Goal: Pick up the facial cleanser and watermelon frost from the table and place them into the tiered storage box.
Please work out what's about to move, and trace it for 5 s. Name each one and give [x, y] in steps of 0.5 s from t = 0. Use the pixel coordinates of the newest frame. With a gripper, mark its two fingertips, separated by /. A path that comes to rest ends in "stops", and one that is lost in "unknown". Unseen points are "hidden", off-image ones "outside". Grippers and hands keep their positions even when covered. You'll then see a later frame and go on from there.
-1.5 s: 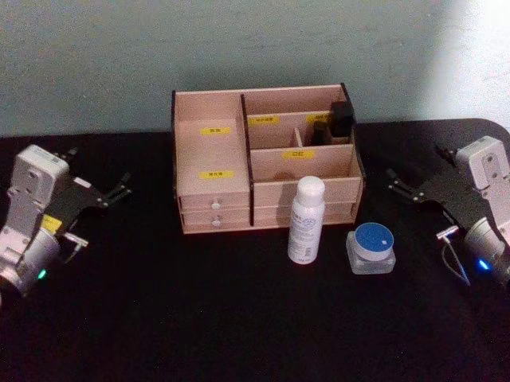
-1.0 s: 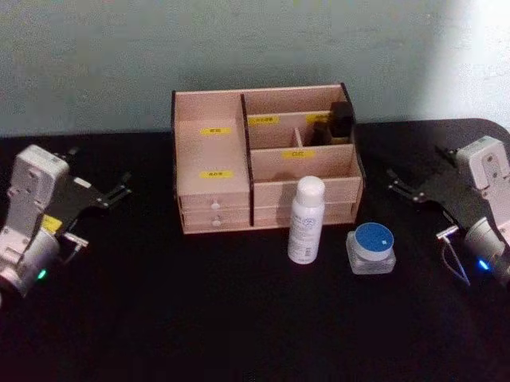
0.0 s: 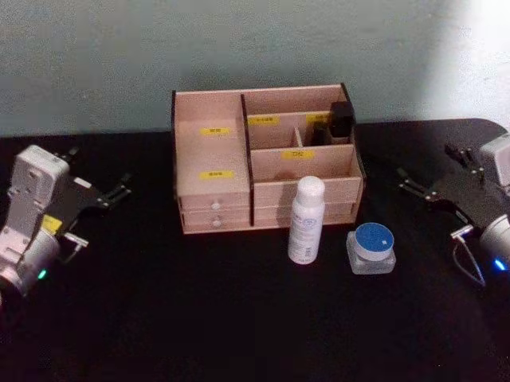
robot's right gripper: [403, 170]/[449, 146] [411, 183]/[458, 156] [369, 212]/[411, 178] [332, 224]/[368, 188] [308, 236]/[342, 200] [302, 232]/[334, 198] [291, 228]/[323, 193] [285, 228]/[317, 194] stops

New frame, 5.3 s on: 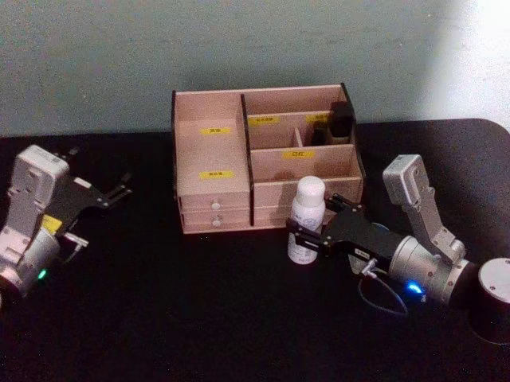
white spray bottle: [307, 220] [308, 217] [309, 214] [316, 179] [317, 131] [306, 113] [296, 96] [286, 99] [280, 104] [280, 110] [280, 116]
robot's right gripper: [290, 221]/[315, 196] [293, 217]/[312, 199] [294, 214]/[313, 194] [299, 177]/[319, 158] [300, 128]/[322, 110] [289, 106]/[311, 90] [280, 94]/[302, 78] [269, 96]/[291, 81] [264, 103]/[285, 88] [266, 112]/[287, 98] [267, 116]/[288, 102]

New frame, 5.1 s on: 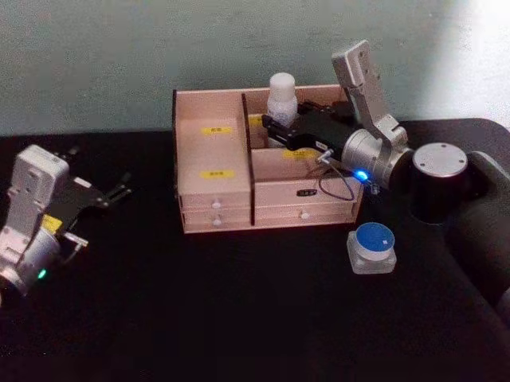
robot's right gripper: [267, 116]/[288, 102] [265, 119]/[292, 100] [261, 122]/[296, 98] [276, 100]/[314, 76] [325, 102]/[366, 78] [371, 167]/[409, 139] [383, 221]/[419, 189] [376, 245]/[411, 213] [368, 249]/[401, 219] [363, 252]/[396, 222] [360, 252]/[393, 223]

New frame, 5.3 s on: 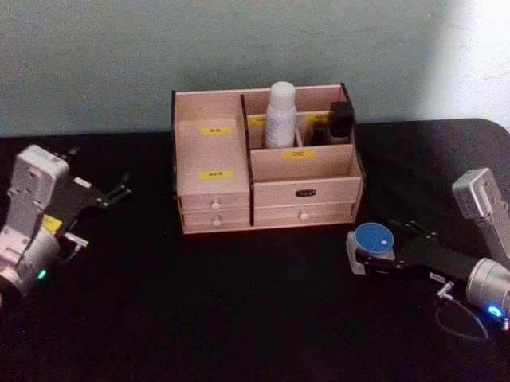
clear cream jar with blue lid: [371, 249] [371, 249] [371, 249] [371, 249] [373, 247] [371, 243] [365, 237] [352, 228] [316, 210] [284, 194] [254, 180]
robot's right gripper: [359, 252]/[392, 223] [360, 249]/[392, 222] [359, 249]/[392, 222] [359, 249]/[392, 222] [363, 244]/[387, 225] [363, 244]/[386, 225] [361, 238]/[385, 218] [344, 229]/[366, 207] [308, 210]/[328, 185] [274, 196]/[294, 169] [245, 180]/[265, 153]

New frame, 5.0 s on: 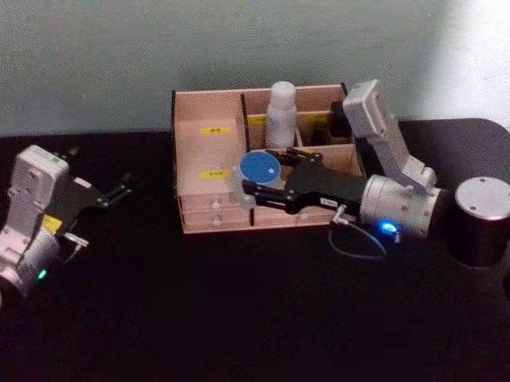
clear cream jar with blue lid: [256, 181] [239, 167] [224, 155] [221, 151] [220, 153] [219, 155] stops
robot's right gripper: [247, 181]/[267, 155] [227, 168]/[246, 142] [212, 155]/[232, 130] [210, 151]/[230, 128] [206, 152]/[226, 130] [204, 155]/[224, 134] [204, 155]/[224, 134] [201, 160]/[229, 130] [200, 159]/[228, 128] [209, 132]/[239, 100] [300, 146]/[333, 113]

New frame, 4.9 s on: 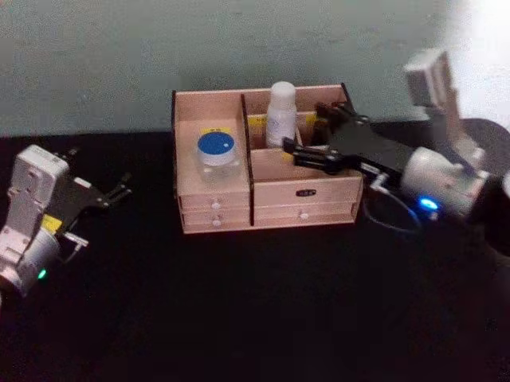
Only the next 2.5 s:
robot's right gripper: [286, 139]/[319, 106] [383, 140]/[428, 116] [415, 162]/[466, 151] [406, 174]/[454, 162] stops

